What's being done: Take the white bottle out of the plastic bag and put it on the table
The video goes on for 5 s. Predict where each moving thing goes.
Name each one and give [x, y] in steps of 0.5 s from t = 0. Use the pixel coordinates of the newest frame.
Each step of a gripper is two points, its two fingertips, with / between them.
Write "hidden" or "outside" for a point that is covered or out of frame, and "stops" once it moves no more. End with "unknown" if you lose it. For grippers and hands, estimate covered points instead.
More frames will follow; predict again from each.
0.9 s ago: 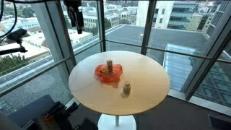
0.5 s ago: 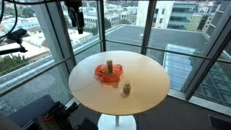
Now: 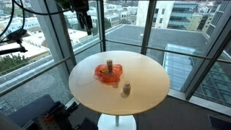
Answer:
white cylindrical bottle with label: [110, 66] [110, 66] [110, 66] [110, 66] [110, 66] [110, 66] [110, 66] [110, 66] [110, 61] [108, 55] [109, 56]
gripper: [89, 35]/[83, 30] [99, 42]/[94, 37] [105, 47]/[101, 43] [105, 52]/[101, 48] [109, 61]/[105, 56] [111, 65]/[107, 60] [111, 64]/[107, 59] [111, 64]/[108, 61] [111, 57]/[109, 55] [109, 50]/[108, 48] [110, 50]/[108, 49]

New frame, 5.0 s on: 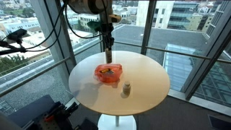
white cylindrical bottle with label: [109, 56] [109, 65] [113, 75] [116, 82] [114, 87] [113, 89] [113, 90] stops
gripper: [110, 50]/[108, 49] [111, 59]/[109, 57] [115, 70]/[114, 67] [117, 78]/[116, 75] [115, 83]/[113, 79] [114, 86]/[113, 82] [115, 86]/[113, 81] [116, 86]/[111, 77] [111, 79]/[106, 72] [108, 65]/[101, 61] [108, 53]/[100, 49]

